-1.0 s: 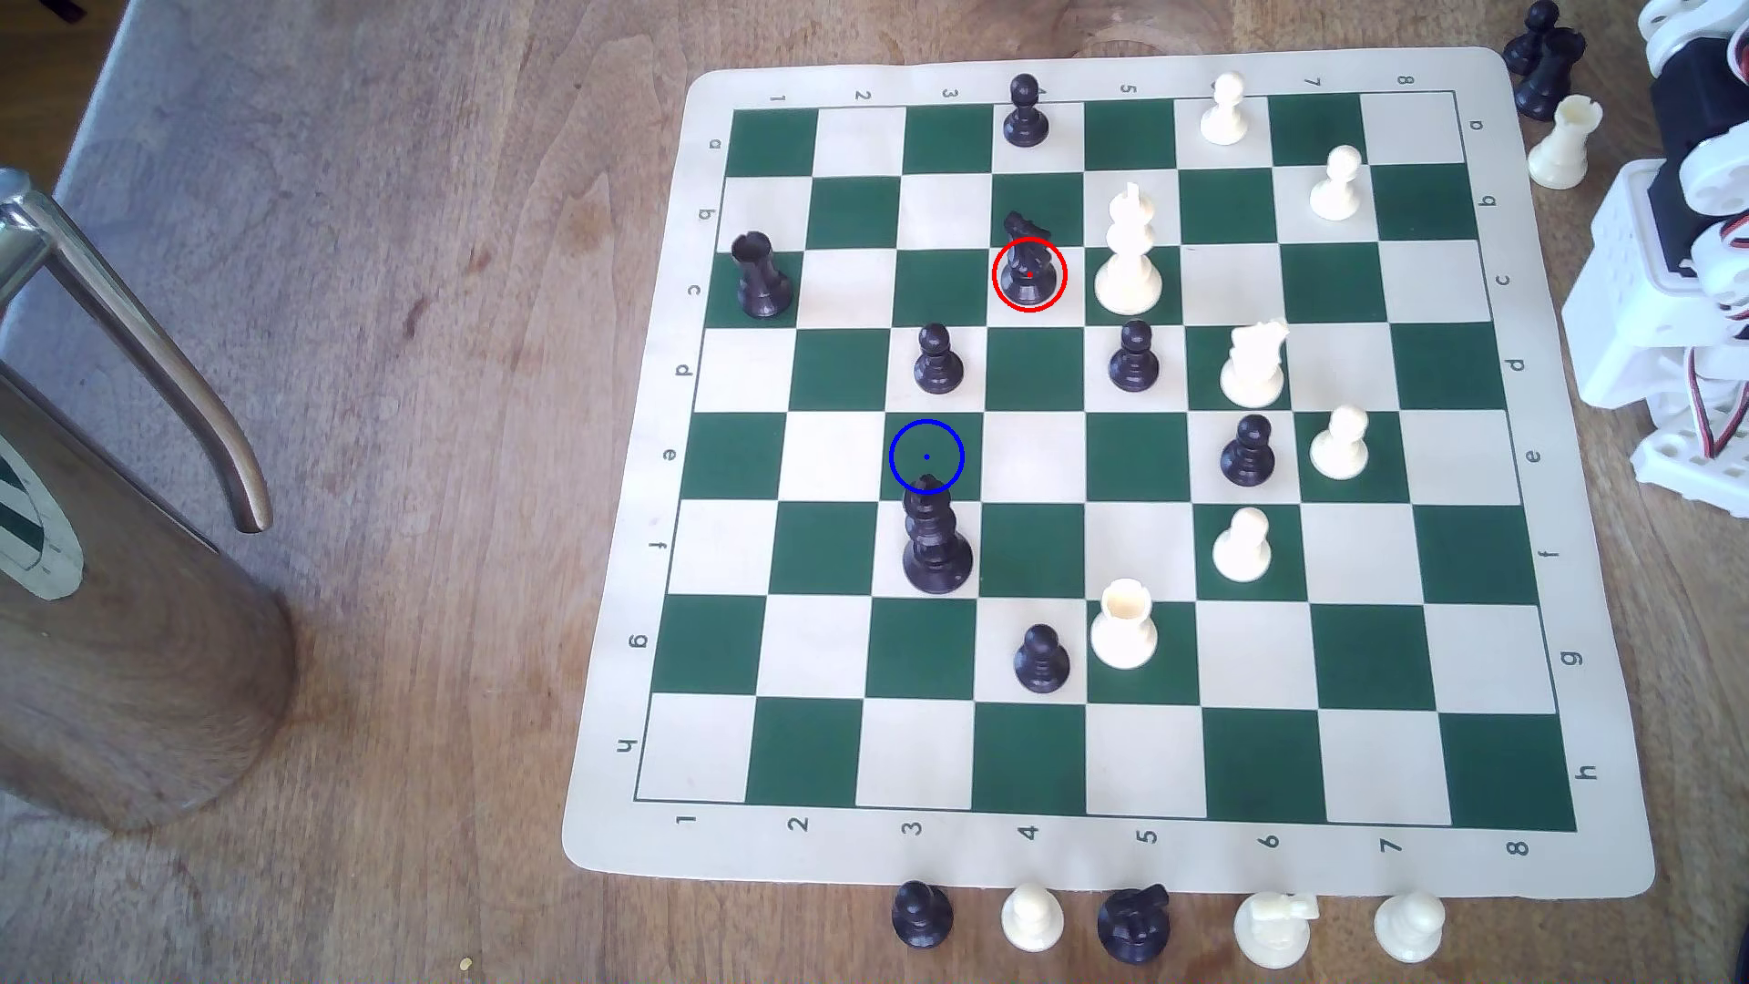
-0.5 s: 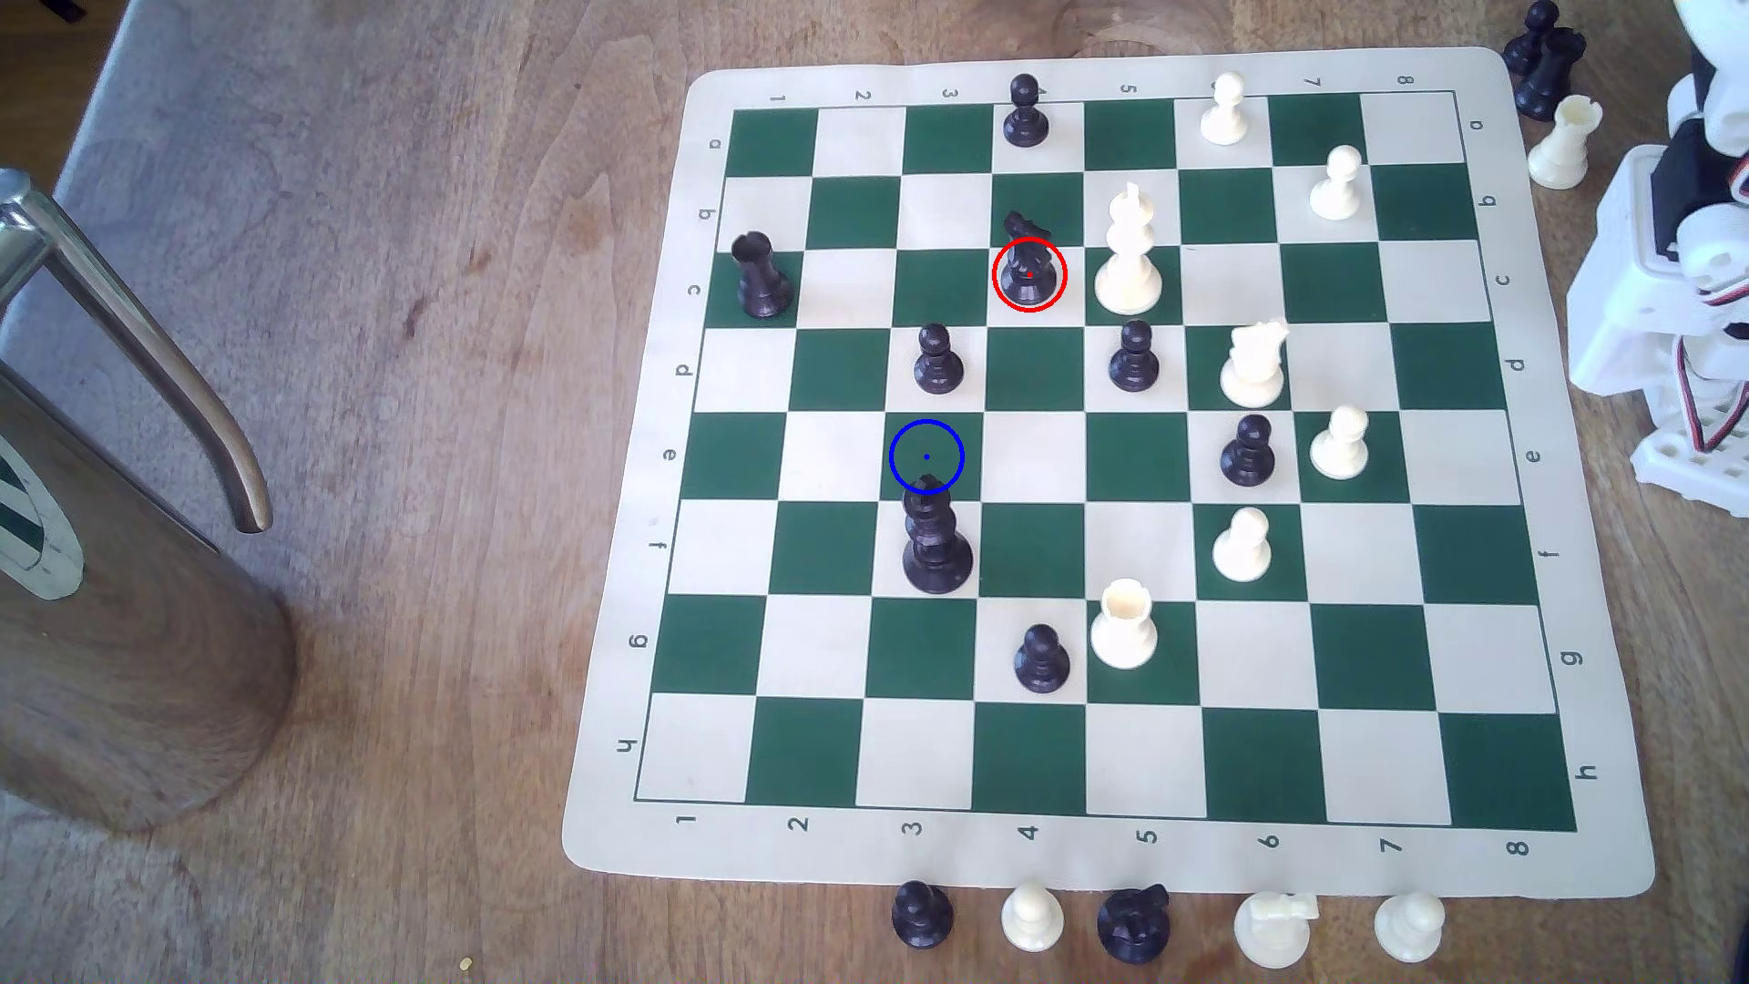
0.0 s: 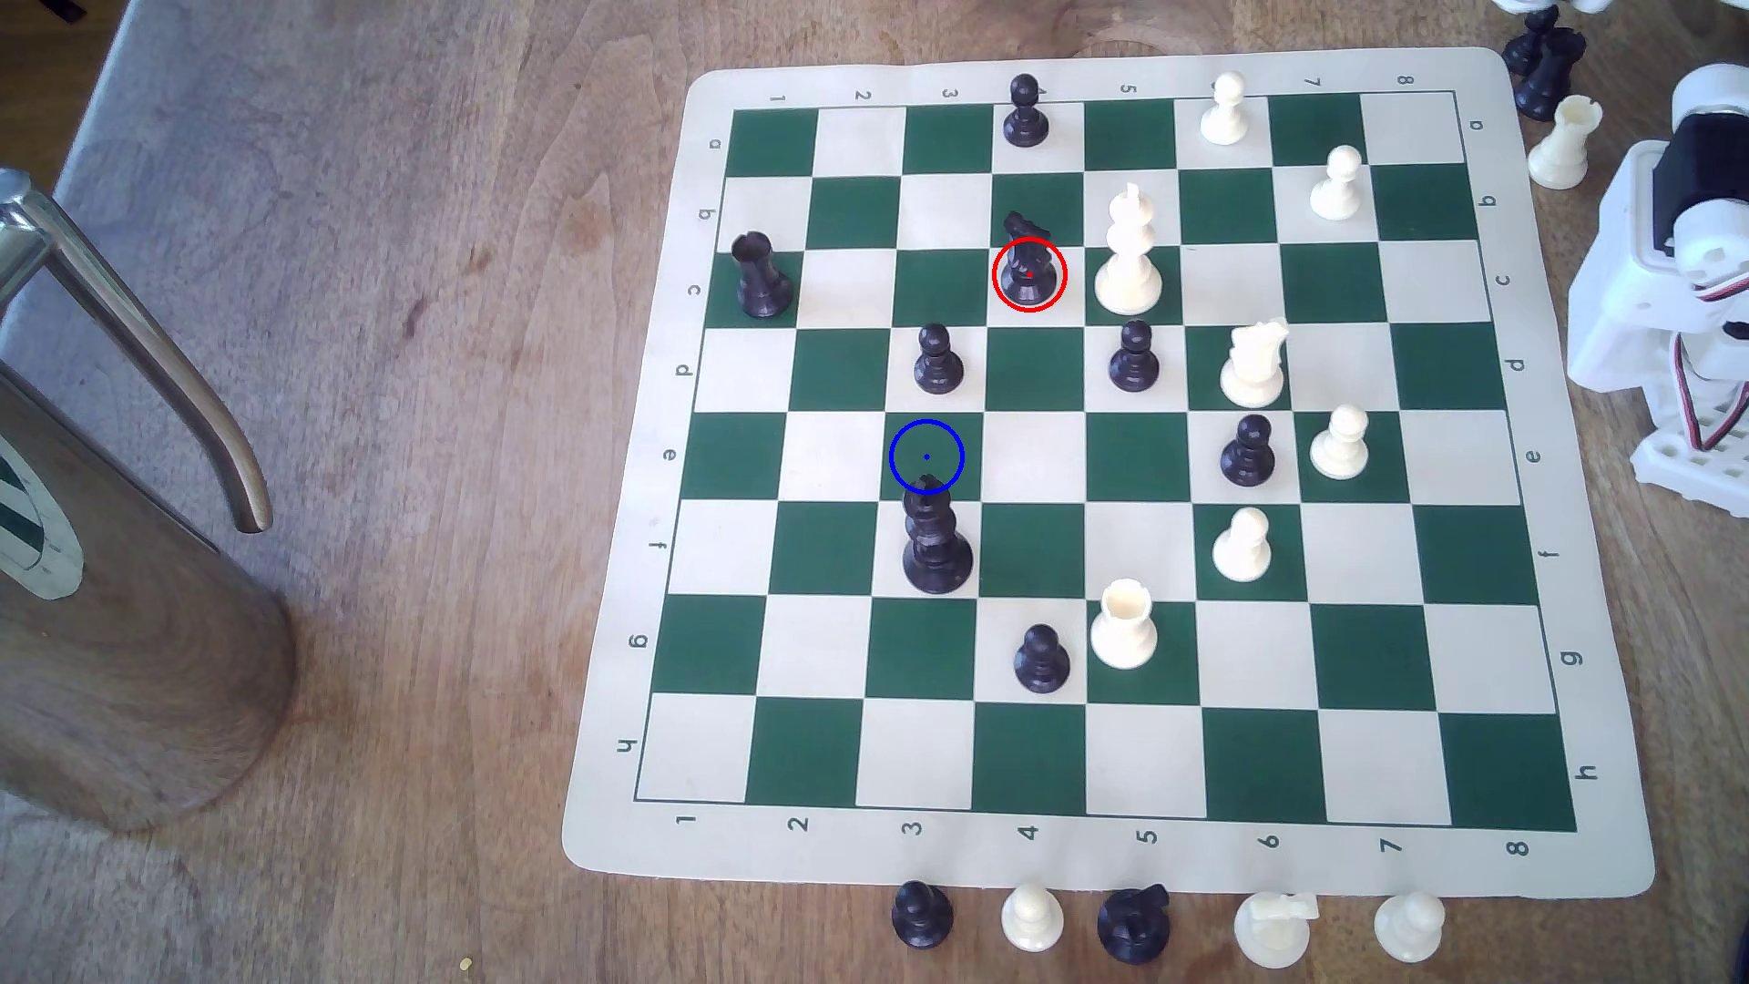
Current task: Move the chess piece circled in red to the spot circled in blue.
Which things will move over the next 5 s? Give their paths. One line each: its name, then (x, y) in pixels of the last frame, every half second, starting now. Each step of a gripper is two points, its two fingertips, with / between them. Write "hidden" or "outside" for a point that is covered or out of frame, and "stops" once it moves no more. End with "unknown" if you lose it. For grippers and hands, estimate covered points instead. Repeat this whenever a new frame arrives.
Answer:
black knight chess piece: (1028, 260) (1028, 260) (1028, 260) (1028, 260) (1028, 260) (1028, 260) (1028, 260) (1028, 260) (1043, 257) (1040, 207) (993, 266)
gripper: outside (1234, 89)/(1237, 78) (1199, 131)/(1210, 110) (1105, 175)/(1122, 149) (1022, 187)/(1046, 157) (1005, 234)/(1028, 204) (1005, 256)/(1028, 225) (1007, 265)/(1022, 245) (1004, 263)/(1008, 258) (1015, 208)/(1019, 202) (976, 274)/(978, 267)

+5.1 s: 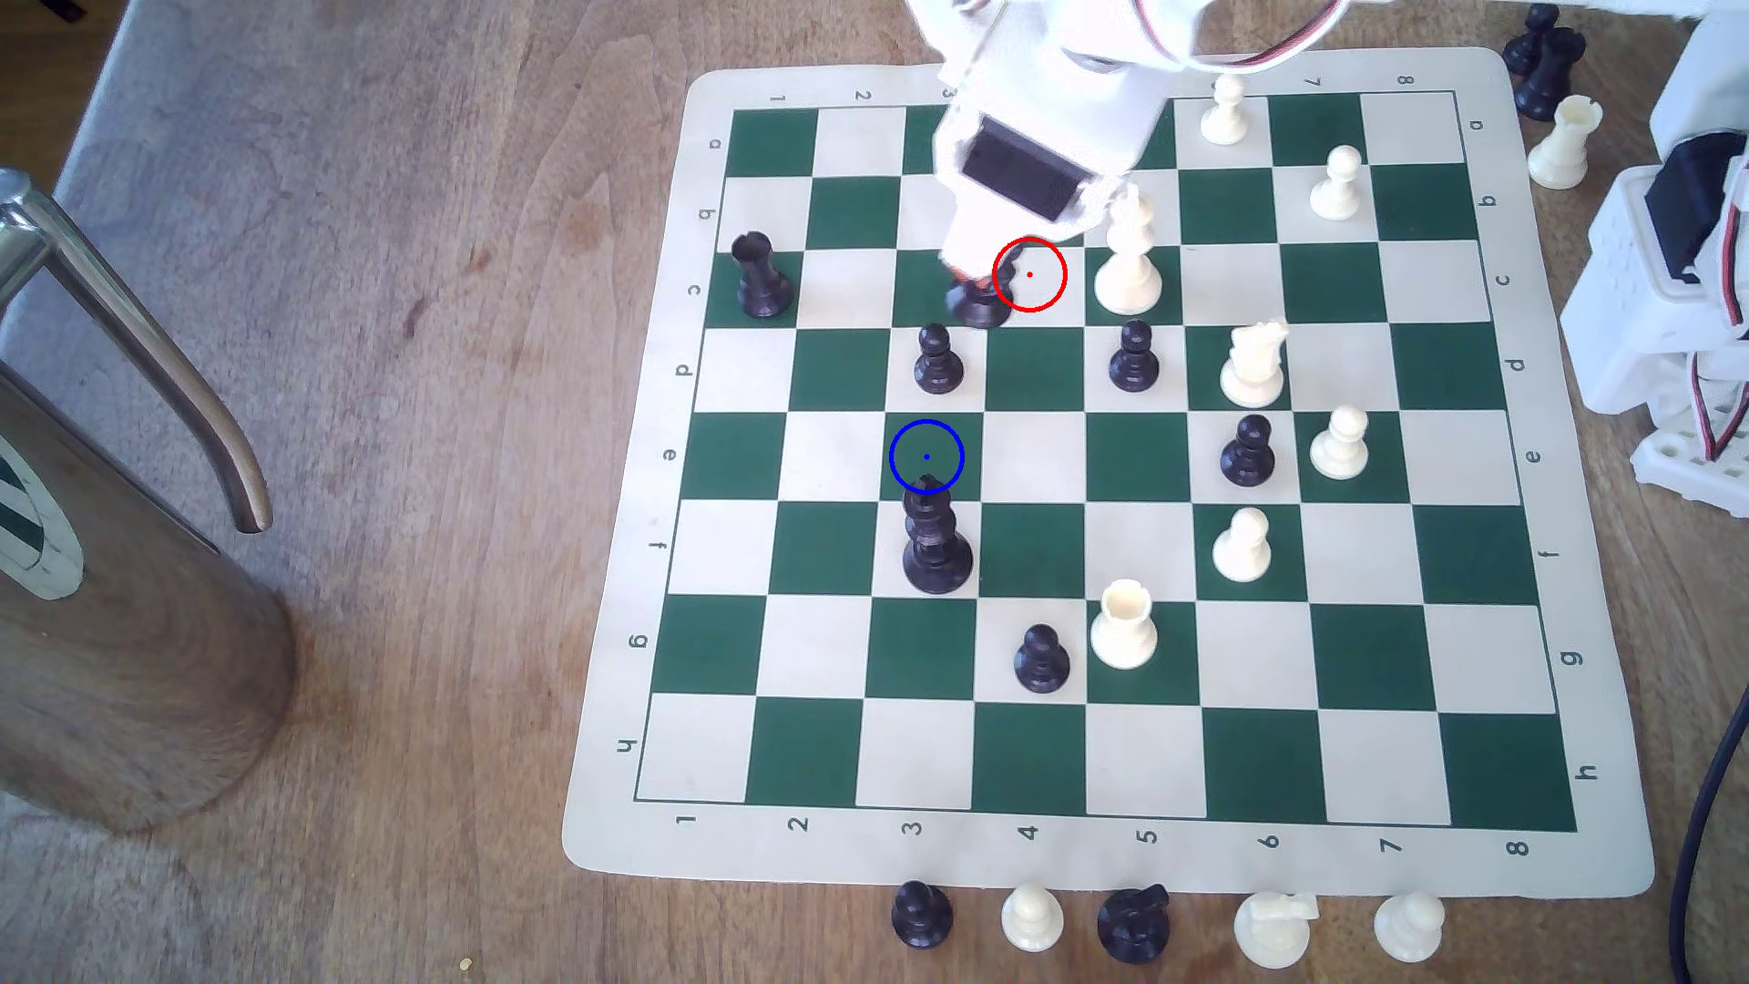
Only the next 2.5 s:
black knight chess piece: (981, 284) (940, 374) (924, 425) (925, 442) stops
gripper: (959, 293)/(962, 285) (888, 434)/(890, 427) (897, 436)/(900, 429) (895, 443)/(897, 436) (903, 453)/(906, 446) (940, 453)/(953, 408)

